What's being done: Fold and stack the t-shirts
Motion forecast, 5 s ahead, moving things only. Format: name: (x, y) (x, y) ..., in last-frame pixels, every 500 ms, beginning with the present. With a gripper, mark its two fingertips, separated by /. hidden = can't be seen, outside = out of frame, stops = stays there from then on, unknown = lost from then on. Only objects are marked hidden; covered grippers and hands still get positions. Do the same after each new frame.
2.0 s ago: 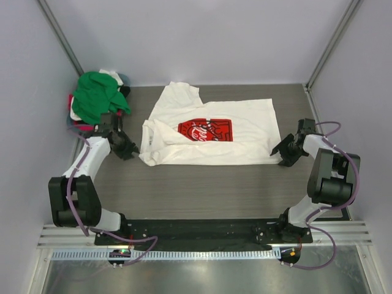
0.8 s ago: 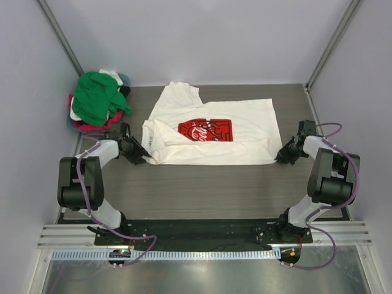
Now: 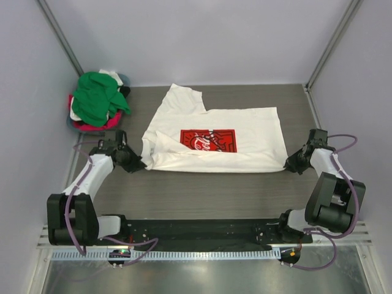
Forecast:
white t-shirt with red print: (211, 137) (214, 147) stops
robot's left gripper: (145, 166)/(145, 166) (136, 182)/(143, 171) (159, 165)/(167, 159) (166, 168)/(173, 163) (169, 164)/(174, 159) (165, 160)/(173, 153) (161, 158)/(172, 149) (166, 162)/(176, 155) (169, 165)/(177, 160) (172, 160)/(176, 157) (174, 159)/(174, 159)
robot's right gripper: (286, 167)/(286, 168) (282, 167)/(292, 183) (274, 151)/(286, 164) (271, 153)/(284, 166) (270, 157)/(283, 169) (269, 157)/(283, 169) (269, 158)/(282, 170) (269, 160)/(282, 171) stops

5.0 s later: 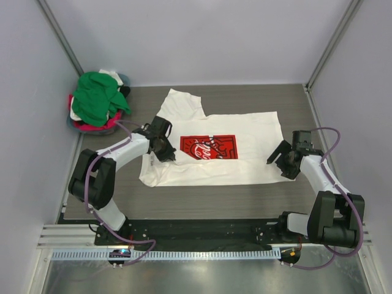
robot's left gripper: (174, 159)/(174, 159) (179, 127)/(186, 124) (160, 108)/(171, 100) (162, 93)/(168, 86) (174, 93)/(178, 89) (176, 92)/(176, 92) (176, 92)/(176, 92) (176, 92)/(176, 92) (175, 94)/(175, 94) (170, 91)/(170, 90) (168, 112)/(168, 112)
robot's right gripper: (268, 163)/(282, 174) (268, 163)/(281, 174) (267, 155)/(280, 166) (259, 158)/(273, 168) (259, 157)/(273, 167) (260, 140)/(274, 150) (274, 109)/(284, 116) (273, 110)/(279, 114) (275, 112)/(275, 113) (273, 114)/(273, 114) (281, 129)/(282, 129)

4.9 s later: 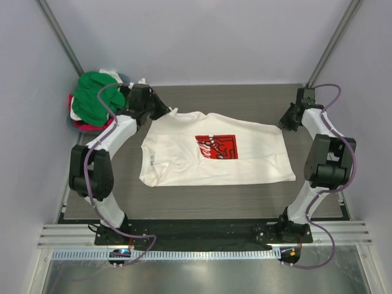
white t-shirt with red print: (214, 152) (215, 159) (216, 159) (216, 161) (216, 160) (217, 154) (206, 159) (198, 160) (194, 161) (193, 152) (193, 146)
robot's left gripper: (169, 110)/(169, 110) (155, 128)/(155, 128) (151, 156)/(151, 156) (139, 172)/(145, 165) (161, 165)/(165, 161) (168, 153)/(172, 151) (199, 112)/(206, 107) (178, 98)/(194, 89) (150, 164)/(164, 155) (149, 176)/(162, 166) (152, 190)/(162, 181)
robot's right gripper: (280, 127)/(280, 127) (284, 133)/(284, 133) (288, 142)/(289, 144) (283, 132)/(295, 145) (255, 140)/(268, 148) (257, 154)/(271, 162) (204, 190)/(221, 195) (203, 160)/(220, 163) (190, 130)/(197, 132) (184, 122)/(190, 124) (187, 110)/(198, 114)

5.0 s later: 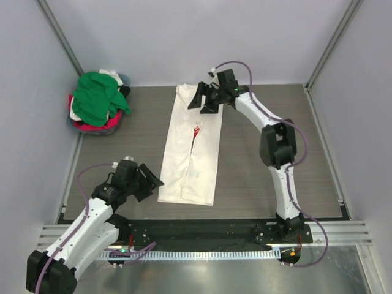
white t-shirt with red print: (193, 146) (193, 146) (193, 146) (194, 147) (196, 148) (197, 140) (197, 130) (197, 126) stops
robot's left gripper: (153, 192)/(162, 183) (158, 199)/(163, 194) (162, 198)/(162, 197) (163, 199)/(163, 199) (171, 202)/(171, 201) (177, 165)/(178, 165) (176, 133)/(176, 133) (174, 123)/(174, 123) (173, 119)/(177, 116) (157, 130)/(169, 119) (160, 168)/(172, 158)
robot's right gripper: (188, 108)/(200, 112) (211, 171)/(226, 174) (212, 202)/(225, 205) (211, 201)/(214, 202) (223, 202)/(223, 202) (222, 167)/(222, 167) (225, 141)/(225, 141) (219, 128)/(219, 128) (213, 120)/(221, 122) (219, 135)/(231, 139) (219, 159)/(230, 164)

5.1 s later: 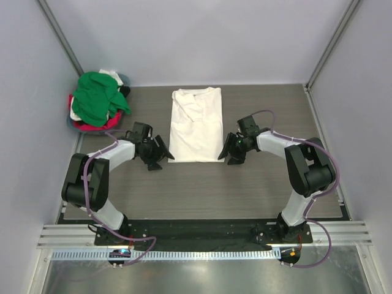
white t-shirt with red print: (197, 126) (196, 126) (196, 127) (198, 134) (198, 155) (196, 155) (196, 152) (195, 148) (195, 144) stops
robot's left gripper: (162, 167)/(173, 158) (166, 165)/(172, 160) (173, 159)/(173, 159) (174, 164)/(174, 164) (177, 186)/(177, 186) (168, 167)/(168, 166) (168, 137)/(168, 137) (169, 127)/(170, 127) (168, 125)/(169, 124) (149, 131)/(164, 118) (177, 155)/(187, 146)
robot's right gripper: (219, 158)/(228, 163) (220, 161)/(221, 161) (219, 160)/(220, 161) (226, 165)/(226, 166) (232, 186)/(232, 186) (232, 159)/(233, 159) (231, 134)/(231, 134) (227, 127)/(228, 127) (220, 121)/(223, 122) (223, 127)/(235, 132) (206, 149)/(212, 152)

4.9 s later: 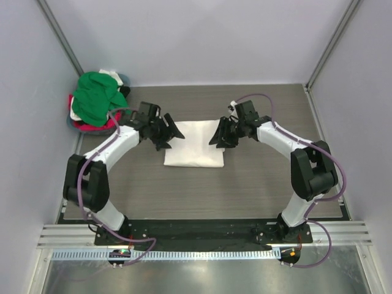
white t-shirt with red print: (194, 144) (195, 146) (200, 149) (200, 149) (219, 140) (248, 126) (268, 114) (275, 109) (281, 103) stops
robot's left gripper: (172, 146)/(183, 137) (175, 164)/(185, 156) (146, 155)/(163, 148) (135, 168)/(153, 162) (132, 173)/(150, 167) (134, 170)/(150, 166) (135, 170)/(151, 166) (135, 171)/(150, 167) (134, 169)/(149, 165) (129, 168)/(149, 163) (124, 169)/(146, 162)
robot's right gripper: (210, 143)/(217, 146) (211, 162)/(216, 164) (217, 147)/(232, 151) (223, 134)/(234, 137) (223, 141)/(223, 141) (264, 122)/(264, 122) (296, 103)/(296, 103) (295, 91)/(309, 94) (299, 78)/(316, 84) (235, 104)/(258, 106) (231, 153)/(250, 155)

